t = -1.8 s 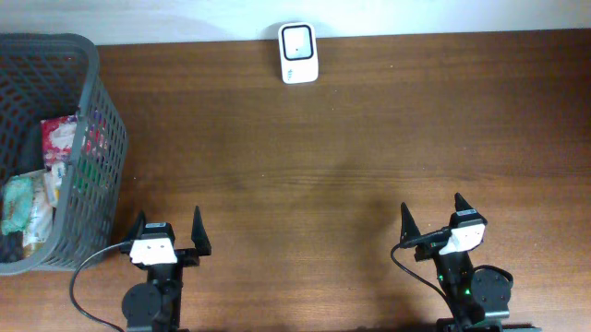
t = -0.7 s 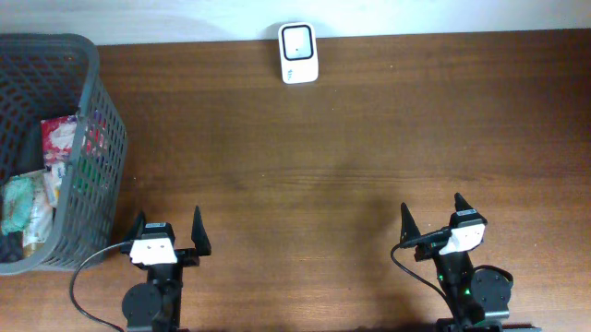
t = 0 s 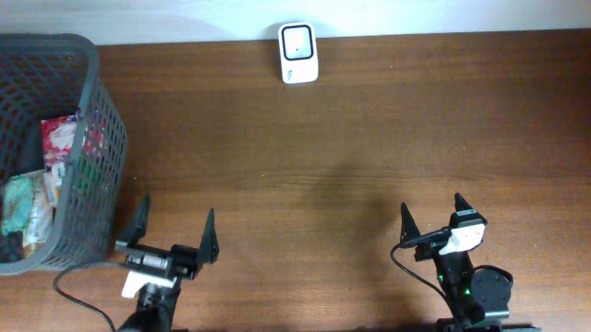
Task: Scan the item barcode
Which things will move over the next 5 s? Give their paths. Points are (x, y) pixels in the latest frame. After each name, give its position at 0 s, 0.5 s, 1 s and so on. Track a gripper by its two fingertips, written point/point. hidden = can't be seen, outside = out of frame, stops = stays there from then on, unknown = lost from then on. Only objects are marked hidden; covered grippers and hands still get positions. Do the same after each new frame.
robot's left gripper: (149, 195)/(208, 209) (130, 154)/(198, 175) (146, 110)/(205, 128) (138, 93)/(194, 101) (132, 69)/(190, 74) (123, 58)/(183, 62) (101, 62)/(165, 59) (100, 66)/(163, 63) (99, 64)/(163, 61) (79, 65)/(141, 56) outside/(18, 72)

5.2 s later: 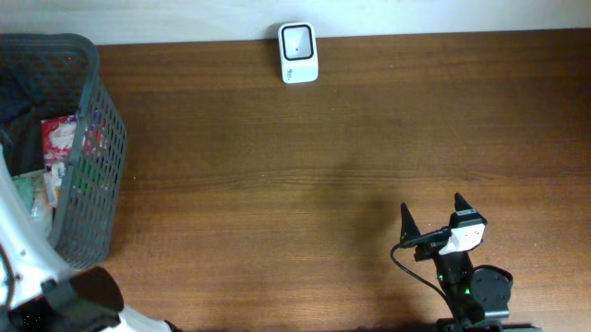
red and purple package: (68, 140) (68, 140) (68, 140) (68, 140) (68, 140) (68, 140) (68, 140) (68, 140) (69, 139) (53, 128) (28, 122)
small teal tissue pack: (58, 177) (58, 177) (57, 177) (54, 178) (53, 179) (56, 170) (55, 153) (54, 149) (58, 149) (41, 123) (15, 95)
robot's left gripper: outside/(32, 91) (29, 161)/(55, 145) (42, 180)/(65, 164) (52, 185)/(67, 175) (46, 187)/(68, 171) (56, 186)/(56, 186) outside outside/(27, 100) (49, 167)/(68, 127) (54, 130)/(55, 128) outside

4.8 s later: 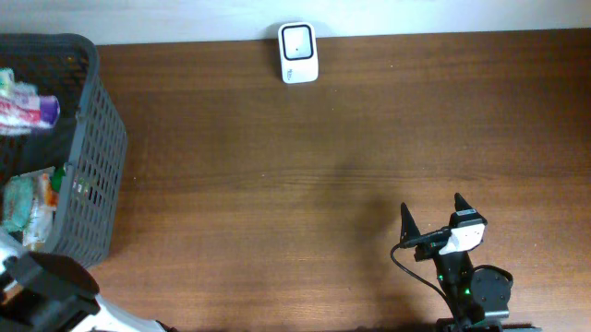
red and purple package: (25, 113) (33, 136) (40, 155) (48, 152) (55, 150) (25, 76) (85, 65) (204, 97) (324, 128) (339, 139) (327, 144)
small teal tissue pack: (9, 84) (24, 112) (39, 133) (56, 127) (73, 121) (75, 129) stops
robot's left gripper: outside (7, 132)/(8, 129) (14, 125)/(17, 117) (13, 134)/(19, 119) (44, 163)/(56, 134) outside (122, 9)/(124, 5) (348, 104)/(360, 104) (307, 117)/(347, 117) (334, 86)/(334, 86) (344, 130)/(344, 130)

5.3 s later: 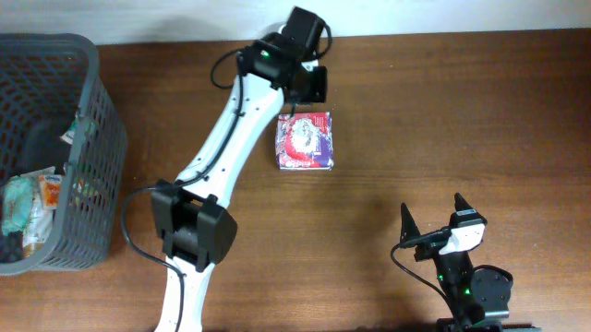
red and purple package: (305, 141) (305, 141) (305, 141) (305, 141) (305, 141) (305, 141) (305, 141) (305, 141) (305, 141) (326, 142) (341, 143)
small orange tissue pack: (51, 190) (51, 190) (51, 190) (51, 190) (50, 187) (33, 145) (158, 112) (275, 90) (264, 125) (288, 145) (282, 141)
robot's left gripper: (310, 92)/(310, 92) (59, 50)/(111, 17) outside/(27, 118) (30, 199)/(44, 182) (42, 206)/(60, 187) (31, 151)/(31, 151) (92, 37)/(92, 37) (279, 81)/(279, 81) (260, 110)/(260, 110) (290, 141)/(290, 141) (282, 138)/(282, 138)

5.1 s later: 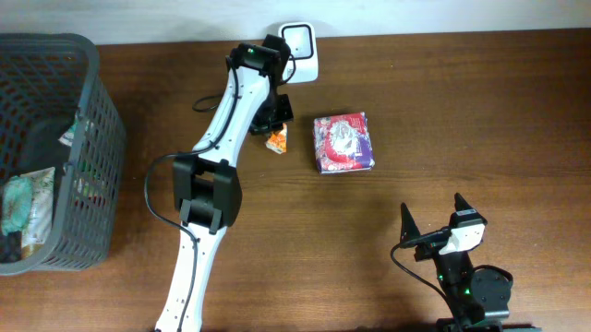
small teal tissue pack: (75, 134) (75, 134) (75, 134) (75, 134) (75, 134) hidden hidden (75, 132) hidden (8, 99) (196, 91)
robot's left gripper: (274, 135)/(277, 134) (278, 129)/(297, 124) (90, 51)/(137, 18) outside/(11, 84) (44, 162)/(61, 127) (71, 162)/(80, 142) (38, 144)/(38, 144) (54, 156)/(68, 118) (83, 137)/(85, 131) (24, 131)/(24, 130) (198, 68)/(199, 68)

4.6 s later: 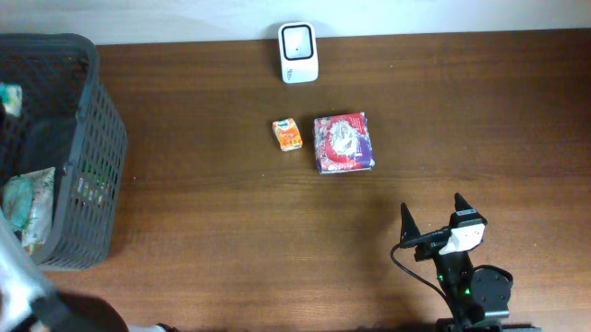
small orange tissue pack: (287, 135) (287, 135) (287, 135) (299, 132) stops
small teal tissue pack: (8, 99) (243, 89) (257, 142) (275, 134) stops
mint green soft packet: (17, 205) (17, 205) (17, 205) (17, 205) (17, 205) hidden hidden hidden hidden hidden (16, 51)
robot's left gripper: (0, 104)/(0, 103) (238, 93)/(239, 93) (251, 142)/(252, 142) (265, 135)/(287, 131) (183, 63)/(226, 46) (15, 84)/(69, 54) outside/(40, 151) outside/(40, 185) (9, 193)/(43, 186) (21, 188)/(21, 188) outside

